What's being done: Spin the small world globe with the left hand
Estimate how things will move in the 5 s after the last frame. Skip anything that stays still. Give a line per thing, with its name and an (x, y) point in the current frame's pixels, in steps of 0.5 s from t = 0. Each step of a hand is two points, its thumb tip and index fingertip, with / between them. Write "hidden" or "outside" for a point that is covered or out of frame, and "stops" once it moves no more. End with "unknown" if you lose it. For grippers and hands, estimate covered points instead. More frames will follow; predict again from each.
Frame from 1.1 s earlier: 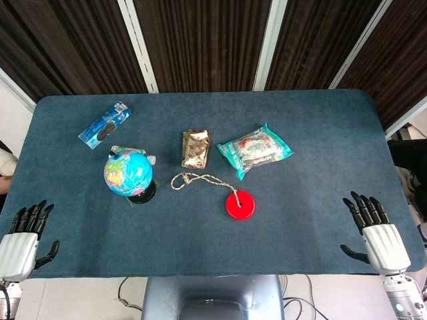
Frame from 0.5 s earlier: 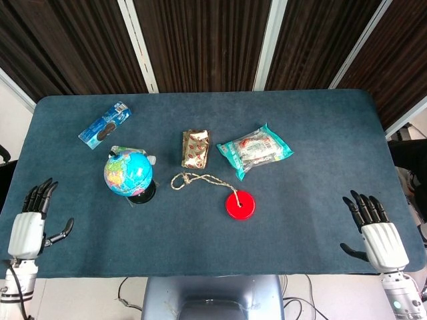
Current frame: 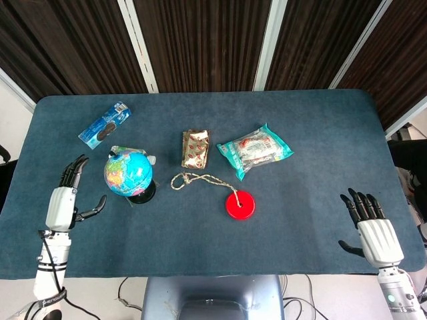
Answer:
left robot hand: (105, 196)/(88, 159) (121, 192)/(107, 154) (127, 188)/(116, 152) (124, 187)/(110, 152) (117, 186)/(101, 152) (110, 184)/(94, 151) (102, 187)/(85, 152) (109, 192)/(92, 155) (127, 189)/(114, 152) (130, 186)/(116, 151) (124, 185)/(111, 151)

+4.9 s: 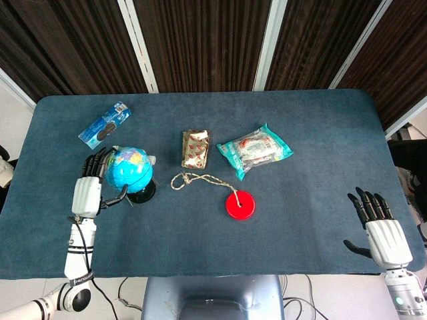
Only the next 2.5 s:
left robot hand: (126, 185)/(114, 151) (115, 185)/(98, 152) (112, 183)/(95, 151) (110, 180)/(92, 149) (96, 190)/(80, 157) (80, 225)/(73, 189)

